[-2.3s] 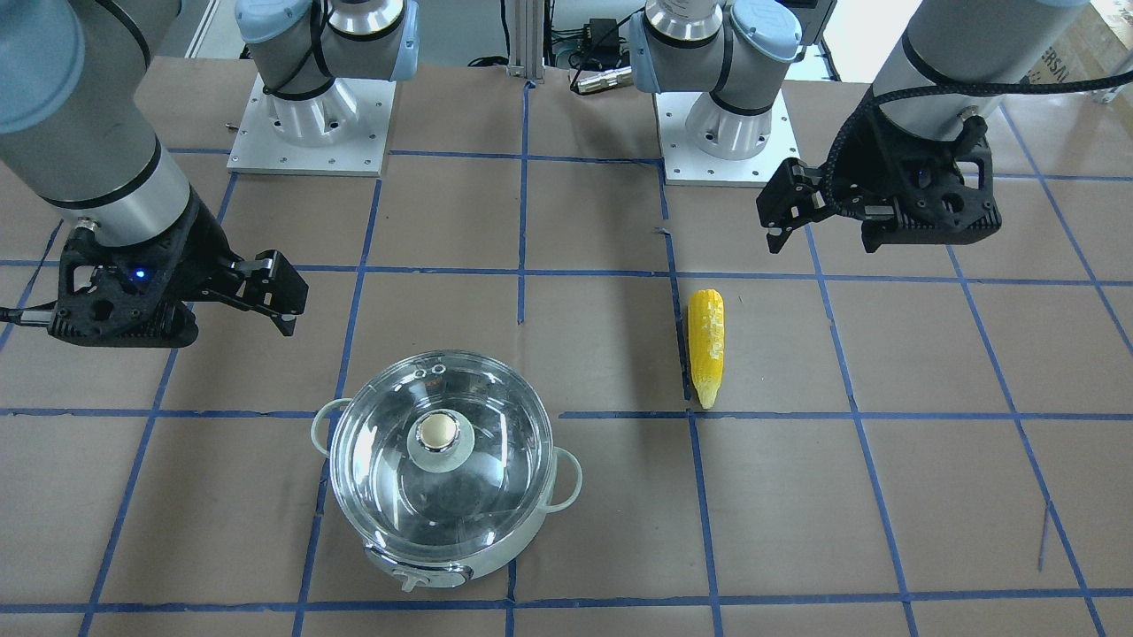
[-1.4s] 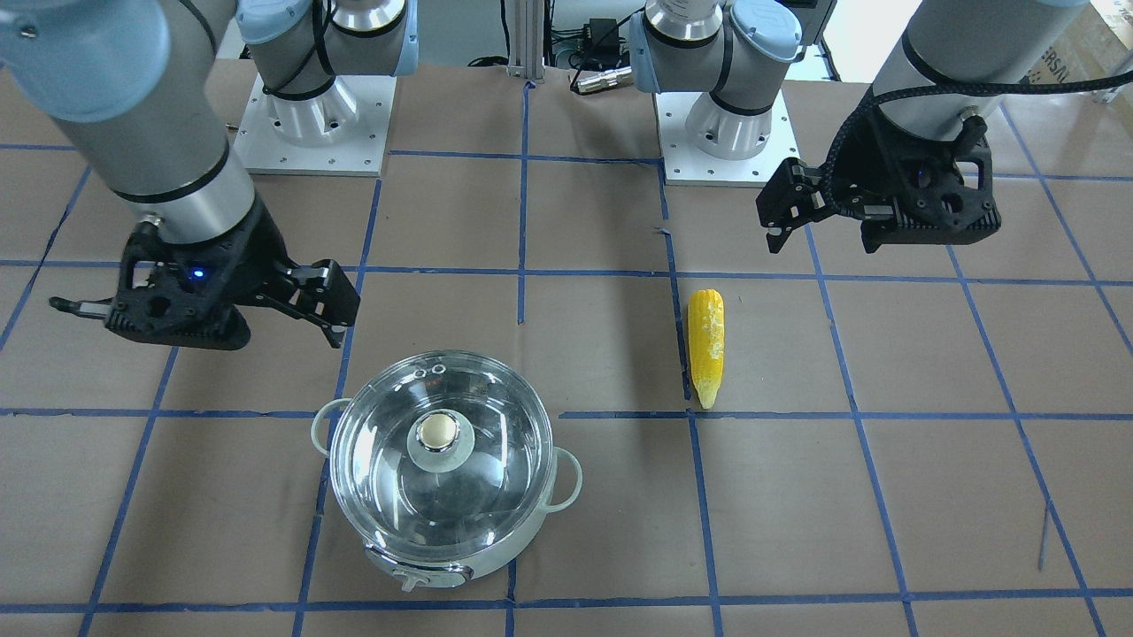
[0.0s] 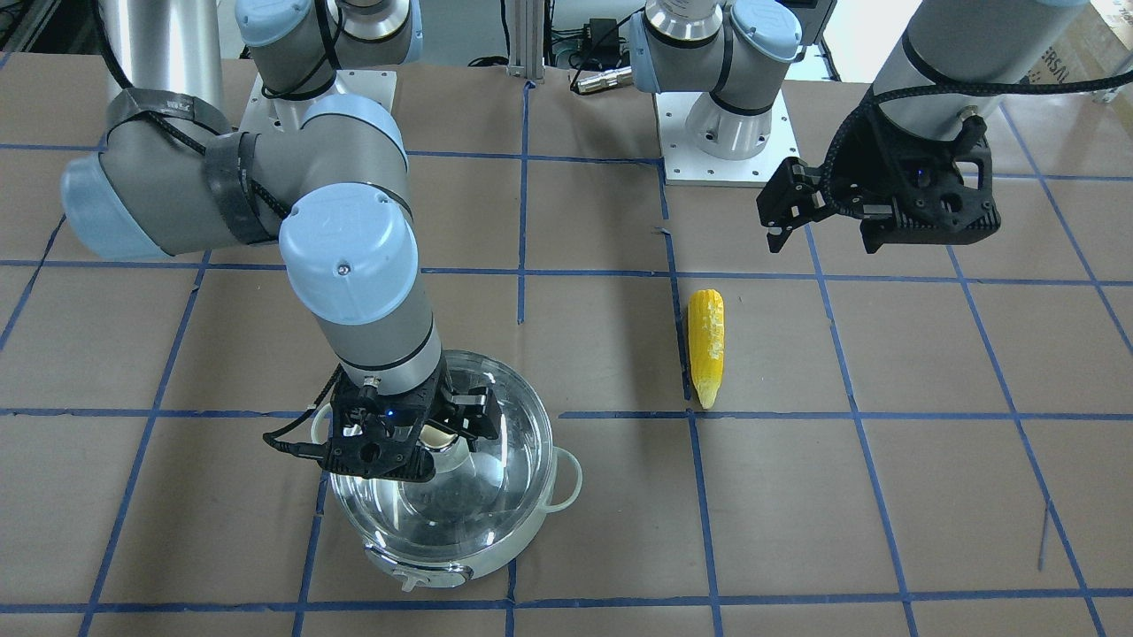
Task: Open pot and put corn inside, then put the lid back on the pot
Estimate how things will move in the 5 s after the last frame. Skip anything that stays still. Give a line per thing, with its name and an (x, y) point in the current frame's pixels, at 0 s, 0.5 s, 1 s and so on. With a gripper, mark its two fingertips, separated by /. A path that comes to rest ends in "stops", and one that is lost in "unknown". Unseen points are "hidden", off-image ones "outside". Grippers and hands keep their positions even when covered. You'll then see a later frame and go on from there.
glass pot lid: (441, 448) (444, 447) (446, 446) (441, 442) (437, 438) (390, 426) (312, 407) (241, 390) (214, 377) (187, 365) (176, 356)
robot's left gripper: (859, 250)/(772, 250) (859, 249)/(772, 249) (859, 251)/(772, 250) (859, 251)/(772, 251) (859, 248)/(772, 247) (829, 250)/(750, 241) (780, 296)/(713, 288) (754, 315)/(694, 309) (739, 342)/(681, 335) (736, 349)/(684, 344) (721, 356)/(700, 354)
robot's right gripper: (469, 444)/(389, 435) (469, 451)/(394, 443) (463, 448)/(412, 443) (459, 440)/(417, 436) (454, 434)/(411, 429) (441, 431)/(396, 426) (362, 418)/(315, 413) (247, 379)/(197, 373) (194, 357)/(143, 353) (188, 352)/(136, 347) (182, 350)/(130, 345)

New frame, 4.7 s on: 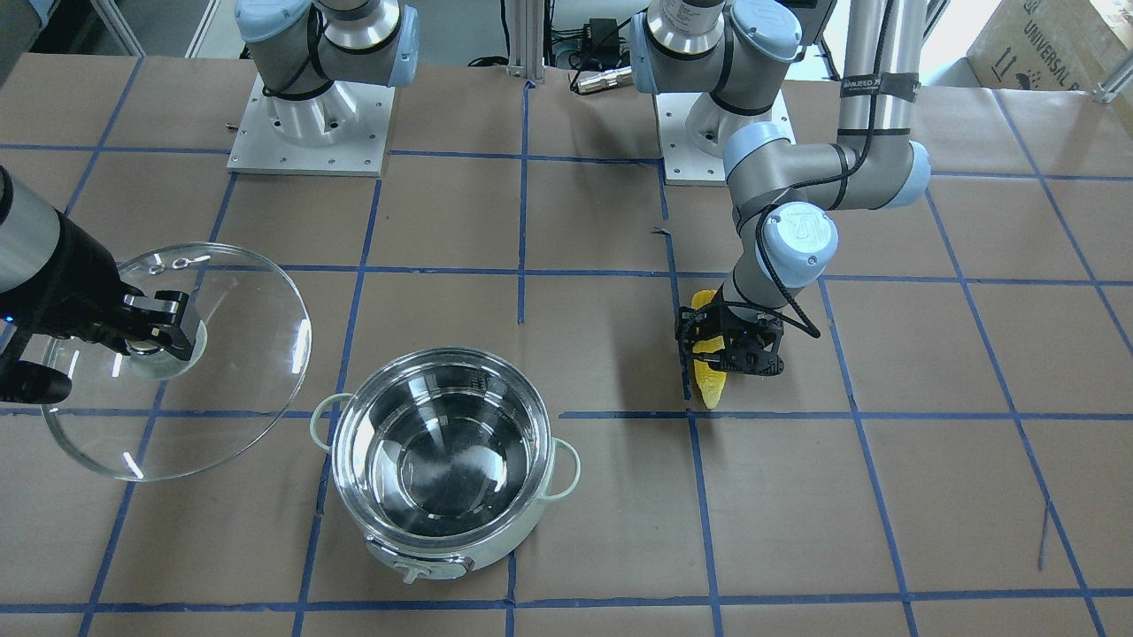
glass pot lid: (177, 361) (176, 353) (175, 345) (177, 340) (180, 336) (185, 336) (190, 336) (233, 347) (306, 374) (401, 424) (431, 439)
yellow corn cob: (706, 347) (697, 359) (681, 373) (576, 412) (486, 447) (478, 457) (470, 466) stops
robot's left gripper: (729, 350)/(690, 347) (717, 364)/(699, 363) (689, 373)/(669, 371) (595, 407)/(572, 404) (499, 432)/(475, 431) (481, 445)/(459, 444) (504, 448)/(435, 446) (543, 438)/(462, 436) (675, 373)/(589, 368) (800, 261)/(712, 258) (825, 229)/(740, 226)
robot's right gripper: (183, 351)/(131, 346) (182, 350)/(130, 345) (185, 336)/(135, 333) (188, 327)/(140, 325) (193, 326)/(144, 324) (202, 325)/(153, 325) (203, 324)/(154, 326) (228, 326)/(178, 328) (367, 377)/(319, 380) (447, 421)/(401, 425) (464, 435)/(420, 440)

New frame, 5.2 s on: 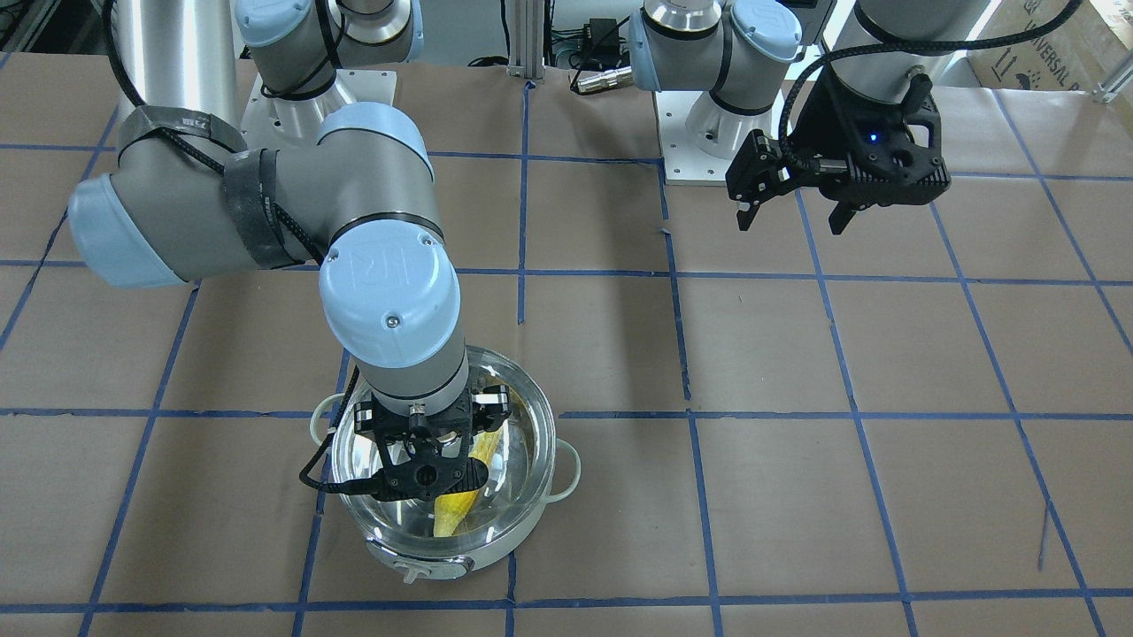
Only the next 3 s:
robot's left gripper: (826, 233)/(742, 230) (855, 230)/(768, 230) (870, 231)/(782, 230) (863, 225)/(774, 223) (863, 223)/(774, 222) (864, 231)/(776, 232) (865, 232)/(777, 234)
robot's right gripper: (464, 438)/(420, 443) (460, 440)/(415, 445) (466, 437)/(388, 444) (363, 410)/(261, 421) (273, 341)/(178, 344) (265, 330)/(173, 331) (267, 329)/(174, 330)

